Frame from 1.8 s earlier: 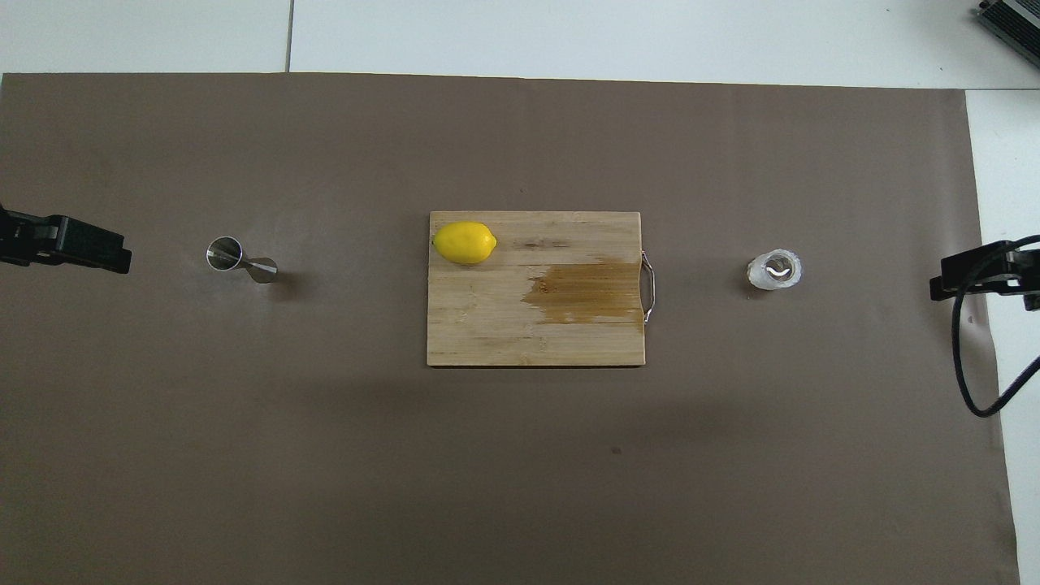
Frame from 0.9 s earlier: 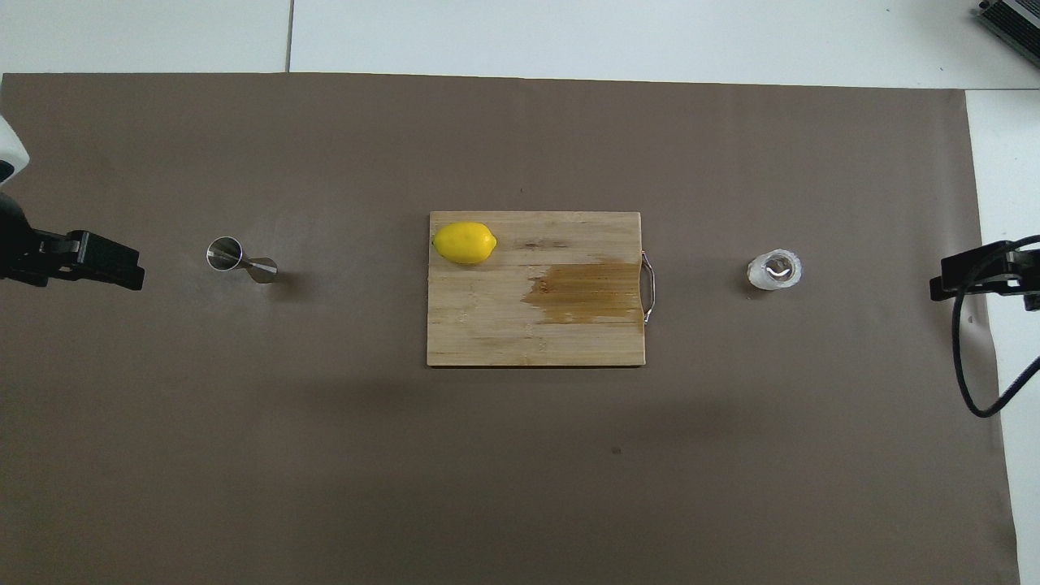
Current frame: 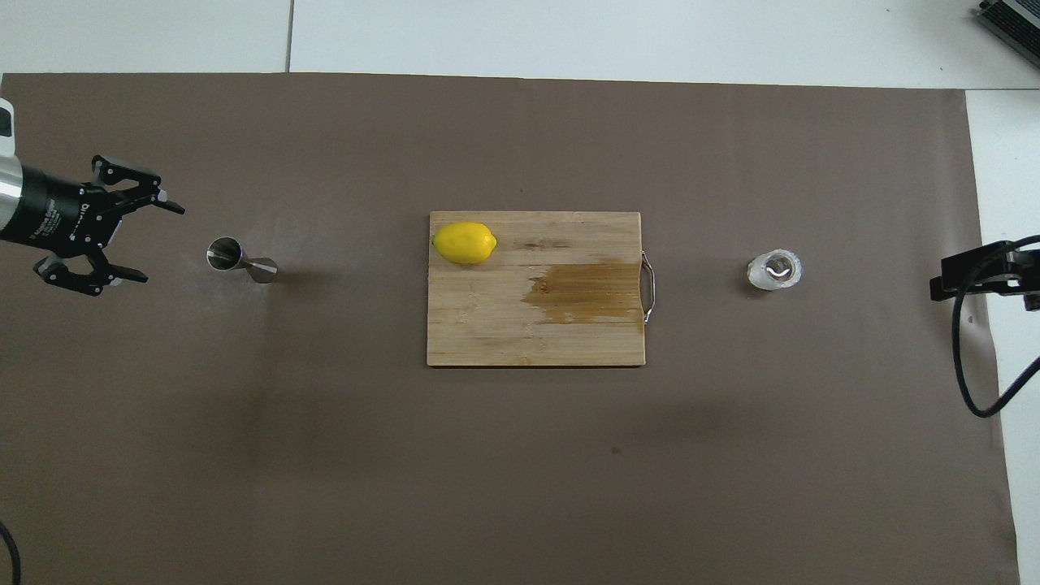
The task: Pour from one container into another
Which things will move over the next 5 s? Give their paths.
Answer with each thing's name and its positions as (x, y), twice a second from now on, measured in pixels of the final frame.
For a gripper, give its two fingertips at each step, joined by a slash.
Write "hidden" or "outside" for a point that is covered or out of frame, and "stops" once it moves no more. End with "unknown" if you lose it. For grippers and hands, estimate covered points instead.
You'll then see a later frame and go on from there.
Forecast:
robot's left gripper: (174, 211)/(139, 274) (192, 237)/(175, 301) (183, 235)/(167, 301) (178, 236)/(163, 302) (175, 216)/(175, 282) (194, 227)/(198, 290) (215, 228)/(222, 289) (220, 225)/(228, 286) (222, 223)/(230, 284) (216, 218)/(226, 280) (222, 216)/(232, 275)

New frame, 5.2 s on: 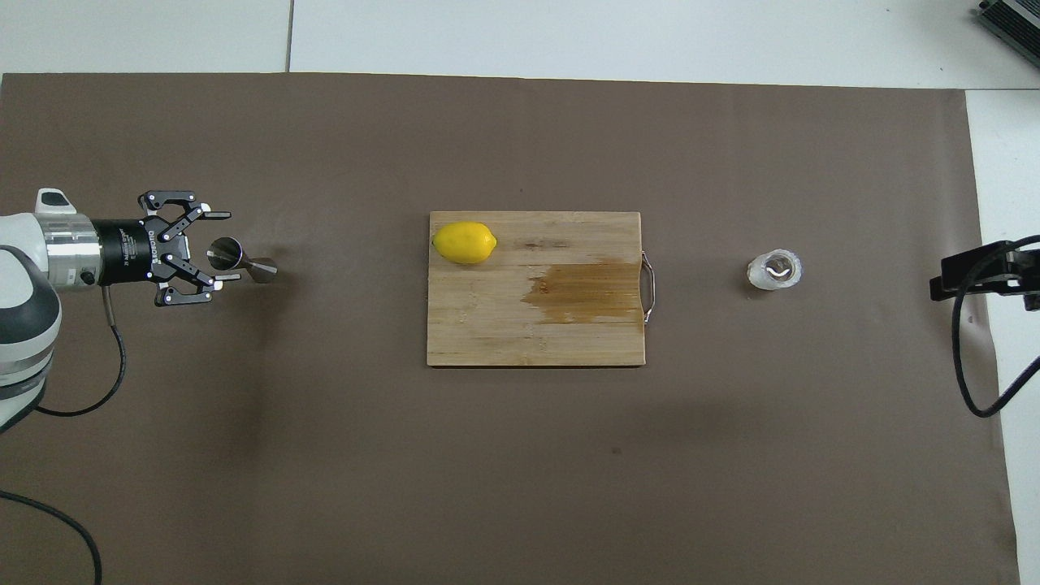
steel jigger: (241, 260) (241, 260) (241, 259) (240, 257) (239, 255) (243, 252) (277, 242) (373, 233) (472, 231) (540, 249) (568, 257)
robot's left gripper: (222, 217)/(232, 273) (222, 218)/(232, 272) (222, 219)/(232, 269) (226, 225)/(233, 263) (227, 227)/(234, 260) (229, 227)/(235, 260) (258, 210)/(263, 245) (360, 202)/(363, 239) (475, 196)/(481, 235) (536, 218)/(545, 254) (564, 232)/(573, 266)

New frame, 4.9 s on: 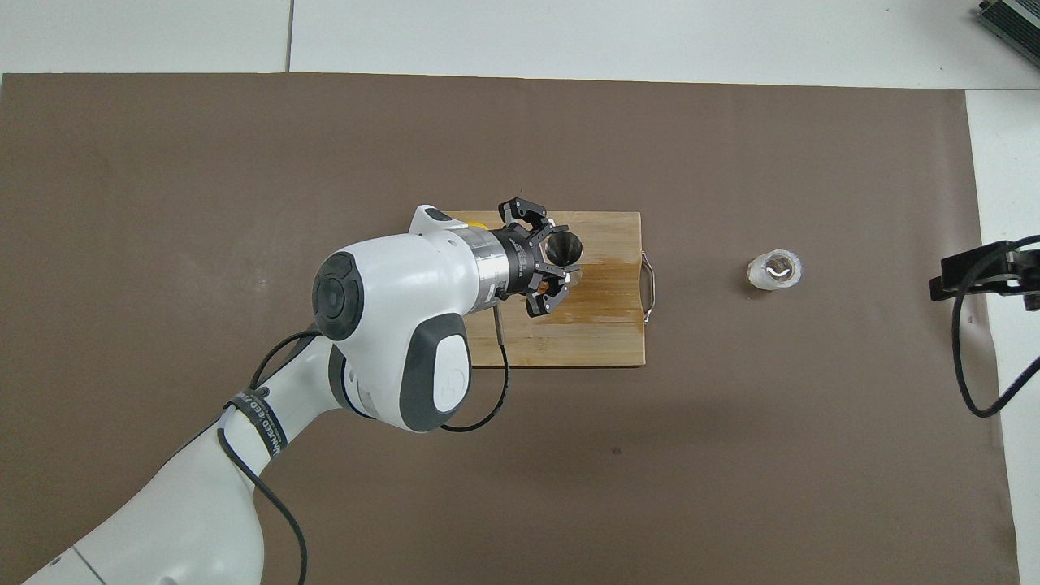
steel jigger: (564, 253) (582, 266) (582, 275) (581, 282) stops
robot's left gripper: (559, 228)/(569, 262) (578, 243)/(585, 277) (578, 251)/(585, 284) (575, 258)/(582, 291) (568, 244)/(580, 305) (577, 256)/(585, 319) (550, 246)/(545, 316) (471, 235)/(437, 301) (323, 228)/(263, 279) (202, 224)/(127, 259) (144, 247)/(55, 249)
robot's right gripper: (1026, 299)/(938, 290) (1026, 299)/(938, 290) (1026, 299)/(938, 290) (1026, 299)/(938, 290) (1026, 299)/(938, 290) (1026, 299)/(938, 290) (1026, 299)/(938, 290) (1026, 299)/(938, 290) (1026, 299)/(938, 290) (1024, 305)/(936, 298) (1003, 269)/(939, 316)

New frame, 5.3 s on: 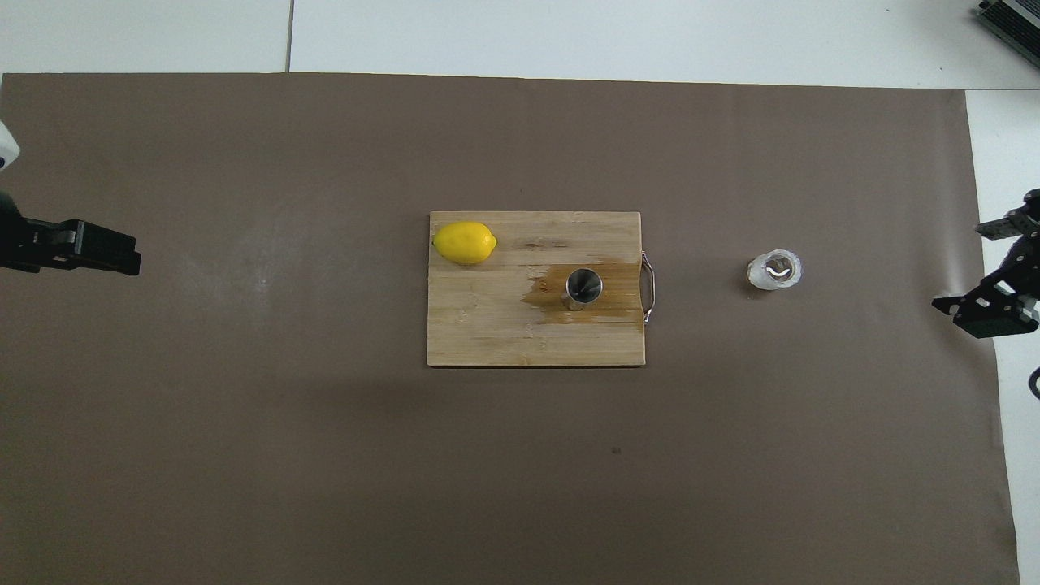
small clear glass: (774, 270) (774, 270) (774, 270) (774, 270) (774, 270) (774, 270) (771, 266) (764, 260) (728, 252) (669, 255) (631, 267)
robot's right gripper: (985, 233)/(943, 303) (908, 237)/(902, 307) (839, 245)/(841, 306) (810, 235)/(806, 293) (779, 241)/(774, 295) (775, 241)/(770, 295) (757, 252)/(755, 286) (757, 253)/(754, 282) (711, 237)/(707, 268) (651, 240)/(647, 272) (626, 253)/(625, 287)

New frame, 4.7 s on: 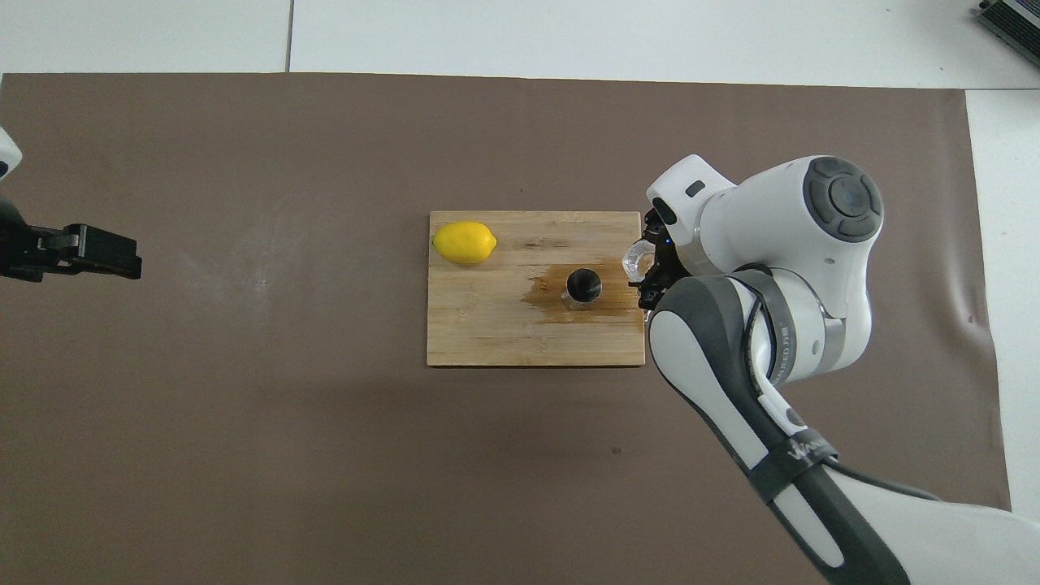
small clear glass: (642, 262) (621, 271) (612, 273) (611, 275) (607, 277) (606, 278) (609, 275) (619, 262) (646, 246) (738, 236) (796, 251)
robot's right gripper: (637, 248)/(635, 281) (621, 255)/(622, 288) (614, 252)/(616, 285) (614, 251)/(616, 285) (608, 254)/(611, 287) (608, 254)/(611, 287) (612, 252)/(615, 286) (615, 247)/(613, 280) (638, 231)/(634, 265) (728, 221)/(723, 253) (783, 234)/(777, 265)

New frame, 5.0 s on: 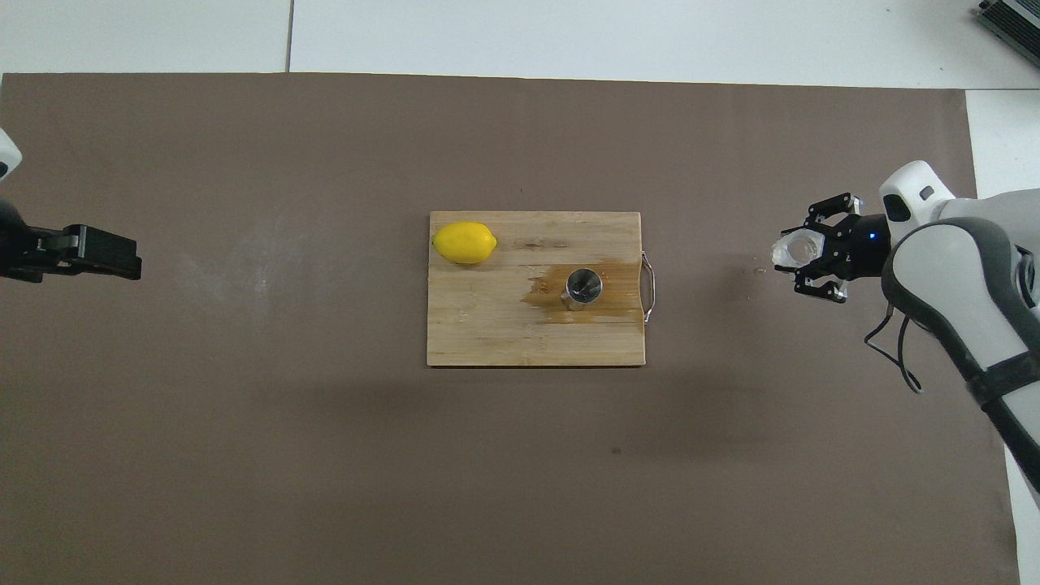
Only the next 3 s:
small clear glass: (798, 250) (777, 262) stops
robot's right gripper: (783, 235)/(777, 265) (762, 245)/(756, 274) (762, 238)/(755, 284) (780, 222)/(765, 277) (782, 239)/(754, 284) (798, 266)/(755, 299) (845, 302)/(781, 314)

